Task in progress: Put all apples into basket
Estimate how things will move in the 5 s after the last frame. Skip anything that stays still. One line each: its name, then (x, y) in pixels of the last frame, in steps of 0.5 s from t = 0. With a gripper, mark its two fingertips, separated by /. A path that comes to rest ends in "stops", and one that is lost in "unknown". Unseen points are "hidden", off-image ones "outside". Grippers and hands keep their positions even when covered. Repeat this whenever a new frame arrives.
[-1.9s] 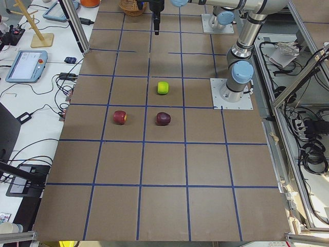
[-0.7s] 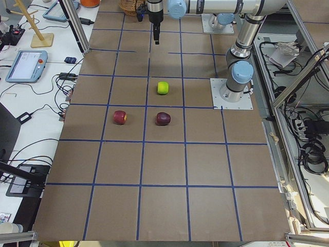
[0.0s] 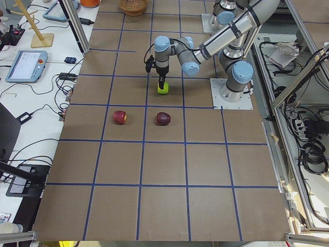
green apple: (163, 88) (162, 86) (157, 72) (152, 58) (151, 53) (151, 50) (151, 50) (151, 50) (151, 50) (152, 49) hidden
dark red apple: (163, 119) (163, 119) (163, 119) (163, 119) (163, 119) (163, 119) (163, 119) (163, 119) (163, 119) (163, 119) (160, 111)
robot's left gripper: (162, 89)/(164, 79) (164, 93)/(165, 83) (159, 87)/(158, 78) (154, 62)/(152, 54) (155, 54)/(152, 46) (152, 51)/(148, 42) (146, 55)/(142, 44) (151, 76)/(151, 64) (153, 100)/(156, 87) (158, 119)/(162, 106) (161, 125)/(165, 113)
robot's right gripper: outside outside outside outside outside outside (156, 5)/outside (155, 30)/(152, 24) (155, 46)/(151, 39) (154, 53)/(150, 47) (150, 50)/(147, 44)

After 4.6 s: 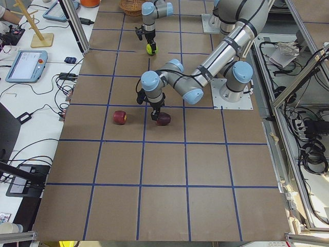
dark red apple: (163, 119) (159, 109) (155, 100) (152, 89) (151, 71) (150, 52) (151, 49) stops
robot's left gripper: (159, 121)/(163, 108) (161, 126)/(165, 113) (160, 124)/(163, 114) (150, 96)/(151, 87) (148, 65)/(146, 56) (151, 54)/(148, 47) (154, 53)/(150, 45) (146, 51)/(141, 41) (132, 73)/(132, 62) (117, 97)/(122, 85) (114, 115)/(121, 103)
robot's right gripper: (153, 54)/(150, 47) (147, 46)/(144, 40) (134, 13)/(134, 7) outside outside outside outside (136, 4)/outside (144, 30)/(142, 23) (152, 43)/(148, 37) (154, 49)/(151, 43)

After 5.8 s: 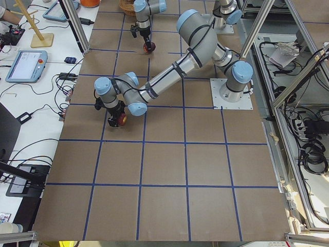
dark red apple: (150, 47) (143, 27) (136, 7) (134, 1) (134, 1) (134, 2) (134, 2) hidden hidden hidden hidden
red and yellow apple: (120, 118) (129, 97) (137, 76) (142, 65) (146, 58) (150, 51) (151, 50) (151, 50) (151, 50) (150, 48) (148, 47)
robot's left gripper: (117, 126)/(123, 114) (122, 118)/(127, 108) (136, 86)/(137, 77) (147, 59)/(145, 51) (152, 55)/(149, 47) (153, 54)/(150, 44) (154, 47)/(152, 37) (163, 38)/(164, 27) (159, 38)/(159, 27) (154, 35)/(152, 25) (152, 35)/(150, 24)
robot's right gripper: (150, 51)/(148, 46) (134, 25)/(135, 19) outside outside outside outside (137, 4)/outside (146, 27)/(145, 20) (152, 40)/(149, 33) (154, 48)/(152, 42) (150, 53)/(148, 47)

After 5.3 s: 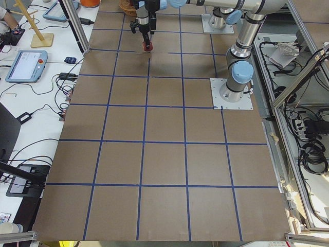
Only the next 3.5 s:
red and yellow apple: (148, 46) (139, 23) (134, 6) stops
robot's right gripper: (148, 49)/(146, 44) (136, 24)/(136, 18) (132, 4)/outside (133, 3)/outside (133, 0)/outside outside outside outside

